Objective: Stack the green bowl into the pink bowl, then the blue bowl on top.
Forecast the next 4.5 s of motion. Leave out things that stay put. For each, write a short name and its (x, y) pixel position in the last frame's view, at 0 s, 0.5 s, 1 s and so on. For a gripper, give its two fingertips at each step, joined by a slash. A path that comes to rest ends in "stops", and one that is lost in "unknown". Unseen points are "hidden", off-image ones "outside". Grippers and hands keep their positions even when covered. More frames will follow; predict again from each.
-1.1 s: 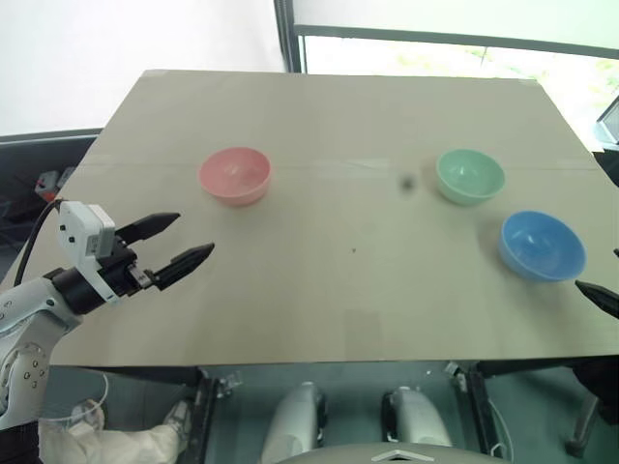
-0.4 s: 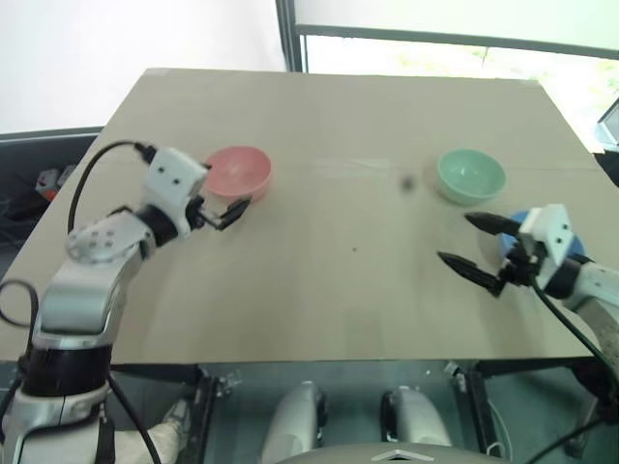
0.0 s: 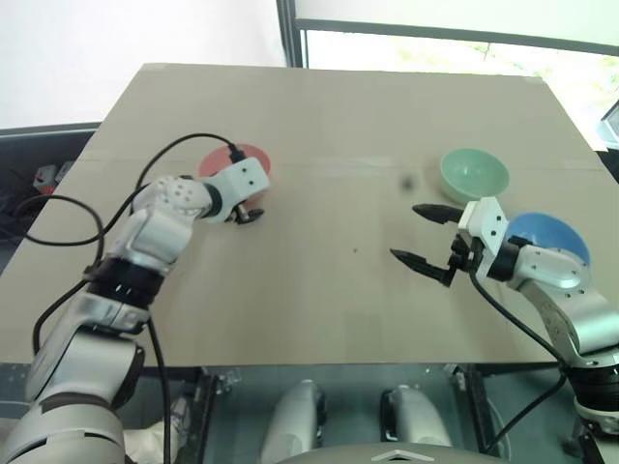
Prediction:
pink bowl: (235, 175) (302, 185) (359, 240) (356, 240) (353, 241) (353, 241) (351, 240) (343, 239) (362, 239) (365, 238)
green bowl: (471, 176) (471, 176) (471, 176) (474, 172) (461, 171) (388, 193) (349, 237) (339, 241) (363, 237) (365, 232)
blue bowl: (542, 246) (542, 246) (542, 246) (542, 246) (542, 246) (542, 246) (540, 245) (530, 241) (516, 215) (373, 233)
left gripper: (251, 190)/(264, 211) (314, 210)/(318, 218) (368, 260)/(361, 287) (330, 226)/(339, 262) (284, 206)/(309, 237) (266, 202)/(291, 228) (283, 199)/(304, 230) (327, 201)/(338, 244) (312, 206)/(323, 245) (281, 204)/(297, 234)
right gripper: (412, 208)/(390, 249) (428, 205)/(401, 246) (477, 197)/(441, 230) (471, 186)/(449, 207) (446, 189)/(435, 201) (389, 207)/(375, 229) (391, 206)/(375, 249) (511, 239)/(484, 249) (491, 223)/(478, 228) (368, 244)/(362, 263)

